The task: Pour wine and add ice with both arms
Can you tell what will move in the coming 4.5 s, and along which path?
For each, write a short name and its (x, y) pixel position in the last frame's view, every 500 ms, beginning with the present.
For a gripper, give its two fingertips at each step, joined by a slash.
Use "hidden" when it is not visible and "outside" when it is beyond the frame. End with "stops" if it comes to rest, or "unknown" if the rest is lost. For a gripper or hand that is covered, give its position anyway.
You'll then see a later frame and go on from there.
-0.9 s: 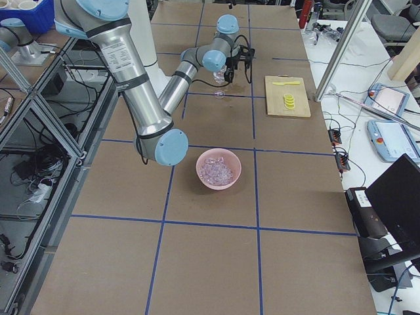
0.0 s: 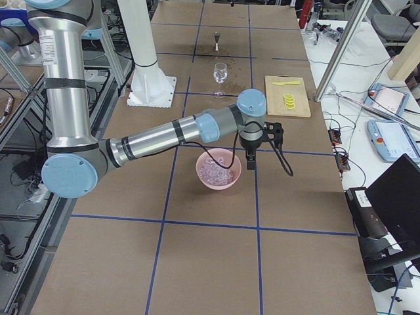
robot's left gripper: (237, 3)/(232, 8) outside outside outside outside outside outside outside stops
robot's right gripper: (250, 148)/(250, 168) (247, 176)/(250, 197) (249, 176)/(252, 198) (247, 174)/(251, 196) (244, 176)/(248, 197) (241, 183)/(245, 204) (236, 189)/(240, 210) (232, 192)/(238, 213) (230, 187)/(236, 207) (231, 184)/(236, 204)

